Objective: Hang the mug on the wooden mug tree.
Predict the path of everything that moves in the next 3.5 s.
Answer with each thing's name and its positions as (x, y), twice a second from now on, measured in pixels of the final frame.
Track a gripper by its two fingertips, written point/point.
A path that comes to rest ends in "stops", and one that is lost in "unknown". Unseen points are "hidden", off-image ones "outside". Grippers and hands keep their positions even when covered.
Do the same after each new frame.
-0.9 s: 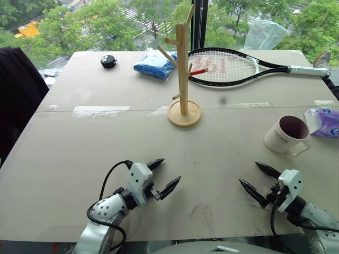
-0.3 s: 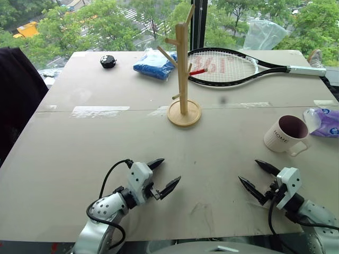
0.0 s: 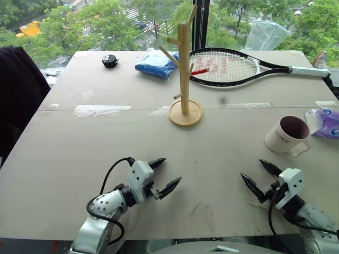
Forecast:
pale pink HOME mug: (286, 135) (286, 135) (287, 132) (286, 131) (252, 115) (219, 97) (206, 85) (195, 92)
left gripper: (166, 158)/(182, 177) (191, 149)/(199, 175) (193, 142)/(200, 170) (193, 142)/(200, 169) (181, 129)/(196, 150) (167, 114)/(190, 129) (161, 107)/(188, 121) (161, 108)/(188, 121)
right gripper: (240, 173)/(259, 159) (279, 159)/(306, 164) (291, 148)/(318, 156) (293, 142)/(307, 144) (262, 109)/(269, 108) (229, 79)/(230, 75) (211, 65)/(212, 59) (196, 75)/(195, 63)

